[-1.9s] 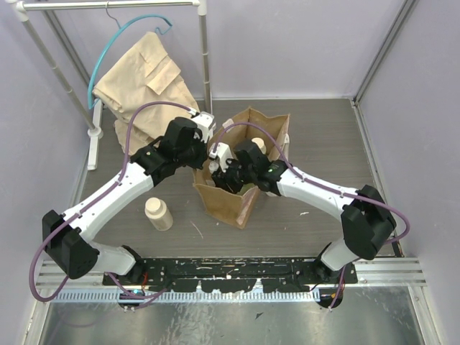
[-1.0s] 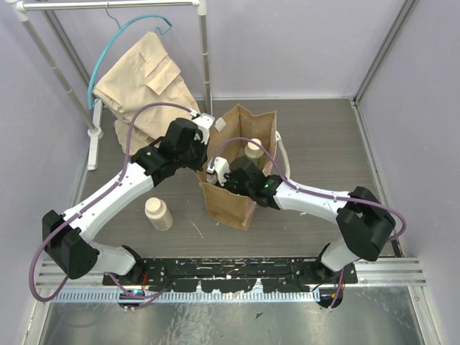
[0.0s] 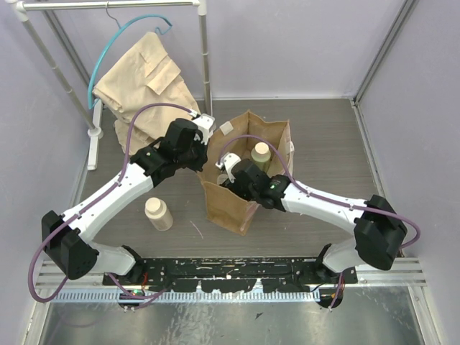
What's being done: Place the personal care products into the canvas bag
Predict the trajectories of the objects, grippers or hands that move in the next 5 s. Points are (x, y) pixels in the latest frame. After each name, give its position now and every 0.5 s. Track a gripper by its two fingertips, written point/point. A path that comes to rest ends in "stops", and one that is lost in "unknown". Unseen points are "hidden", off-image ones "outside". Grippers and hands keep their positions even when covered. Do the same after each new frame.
beige bottle: (159, 214) (159, 214) (159, 214) (159, 214) (159, 214) (159, 214) (159, 214) (159, 214) (161, 213) (165, 208) (172, 188)
robot's left gripper: (204, 158)/(205, 158) (205, 158)/(206, 158) (191, 143)/(215, 154) (149, 163)/(177, 169) (141, 190)/(169, 194) (143, 205)/(170, 205) (145, 212)/(172, 211) (148, 215)/(172, 212) (151, 214)/(171, 211) (153, 214)/(173, 212) (158, 188)/(179, 186)
robot's right gripper: (231, 199)/(249, 182) (250, 168)/(276, 155) (266, 157)/(294, 148) (274, 149)/(301, 143) (283, 160)/(284, 160) (285, 157)/(286, 156) stops

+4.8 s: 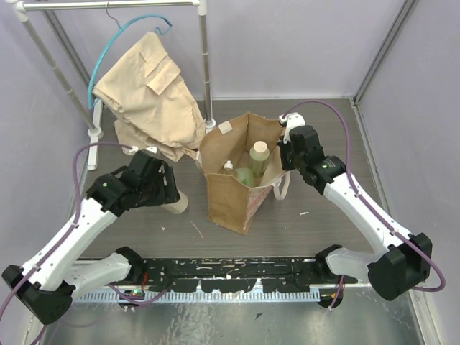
beige bottle: (170, 198) (175, 167) (206, 149) (229, 150) (244, 167) (251, 179) (253, 179) (254, 178) (254, 180) (260, 178) (269, 176)
robot's left gripper: (157, 199)/(177, 196) (158, 166)/(180, 166) (186, 134)/(208, 138) (222, 139)/(242, 148) (235, 158)/(254, 167) (237, 176)/(255, 184) (244, 170)/(262, 178) (243, 169)/(261, 177) (240, 173)/(263, 182) (226, 156)/(252, 165) (175, 162)/(204, 166)
robot's right gripper: (282, 157)/(283, 157) (279, 156)/(280, 155) (277, 156)/(277, 155) (273, 155)/(274, 155) (274, 156)/(275, 156) (278, 157)/(279, 157) (278, 157)/(279, 156) (281, 156)/(282, 156) (282, 157)/(282, 157) (275, 153)/(287, 151) (274, 149)/(301, 145)

